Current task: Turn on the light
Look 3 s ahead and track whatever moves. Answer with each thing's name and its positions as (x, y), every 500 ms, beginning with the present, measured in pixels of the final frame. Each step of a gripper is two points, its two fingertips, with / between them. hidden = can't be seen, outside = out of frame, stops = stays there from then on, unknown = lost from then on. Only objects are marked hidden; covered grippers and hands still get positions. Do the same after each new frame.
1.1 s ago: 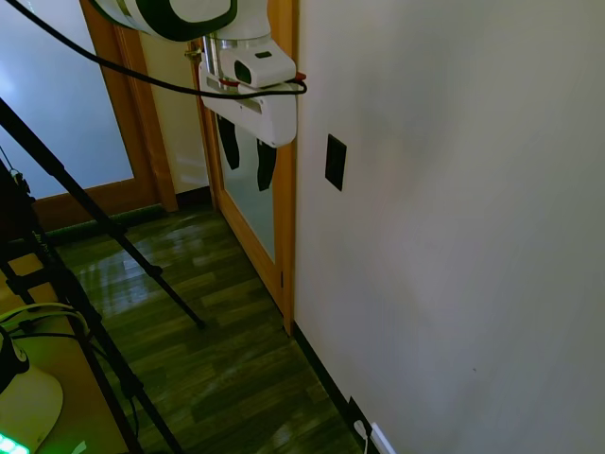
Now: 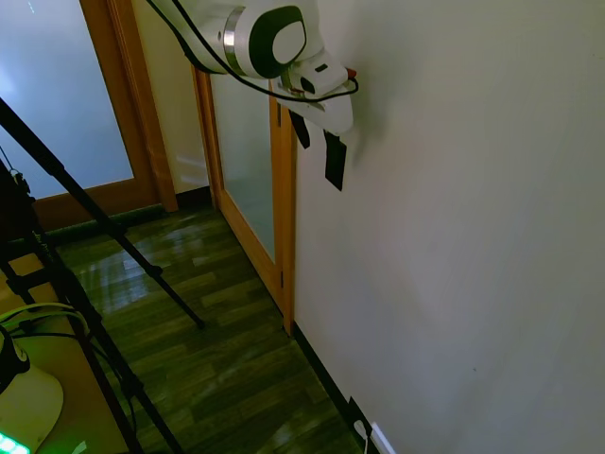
robot gripper: (306, 148)/(337, 166) (312, 153)/(339, 170) (318, 159)/(341, 174) (324, 169)/(336, 177) (329, 171)/(334, 174) (321, 161)/(325, 164) (310, 153)/(314, 155)

